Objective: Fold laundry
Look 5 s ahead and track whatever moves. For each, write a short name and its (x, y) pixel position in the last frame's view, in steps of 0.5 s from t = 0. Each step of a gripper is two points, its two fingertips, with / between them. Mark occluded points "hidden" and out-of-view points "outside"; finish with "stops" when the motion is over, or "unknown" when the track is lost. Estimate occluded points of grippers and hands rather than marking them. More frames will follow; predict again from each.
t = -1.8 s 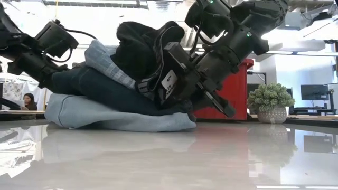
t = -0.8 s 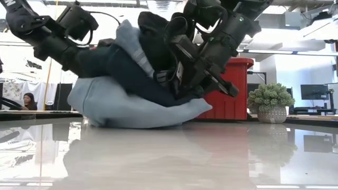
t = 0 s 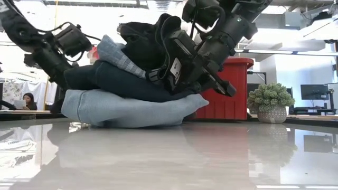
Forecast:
stack of folded clothes: (131, 82) (135, 82) (135, 81) (136, 70) (143, 31) (153, 4) (168, 11) (171, 39) (170, 65) hidden hidden
robot's left gripper: (94, 115)/(105, 105) (108, 127)/(119, 118) (114, 126)/(115, 125) (123, 91)/(123, 89) (126, 54)/(126, 52) (139, 11)/(139, 9) (154, 4)/(154, 3) (165, 35)/(166, 35) (164, 63)/(165, 62) (146, 75)/(152, 75) (139, 58)/(146, 59)
robot's right gripper: (173, 97)/(177, 101) (173, 97)/(177, 101) (172, 97)/(176, 100) (172, 85)/(176, 88) (167, 50)/(170, 53) (173, 13)/(175, 17) (184, 8)/(185, 11) (188, 40)/(190, 42) (185, 70)/(186, 71) (193, 88)/(195, 89) (196, 88)/(205, 91)

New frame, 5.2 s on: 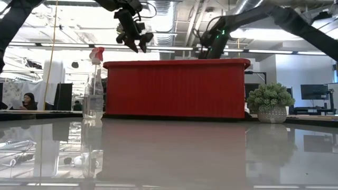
robot's left gripper: (139, 54)/(146, 54) (143, 41)/(150, 40) (138, 15)/(142, 11) (132, 1)/outside outside outside outside (115, 17)/(115, 17) (107, 30)/(107, 30) (101, 36)/(101, 36) (92, 46)/(92, 46)
robot's right gripper: (198, 81)/(208, 85) (199, 52)/(208, 57) (197, 19)/(201, 30) (225, 69)/(228, 72) (229, 74)/(229, 74) (209, 52)/(209, 52) (206, 12)/(206, 13) (228, 35)/(228, 35) (246, 51)/(246, 51) (253, 58)/(253, 58) (261, 59)/(260, 60)

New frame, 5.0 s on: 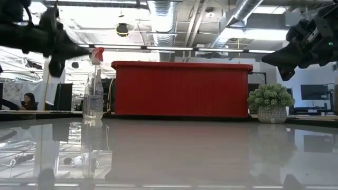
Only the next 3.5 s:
robot's left gripper: (92, 46)/(92, 46) (85, 73)/(85, 73) stops
robot's right gripper: (261, 59)/(260, 60) (261, 65)/(261, 66) (262, 68)/(262, 69) stops

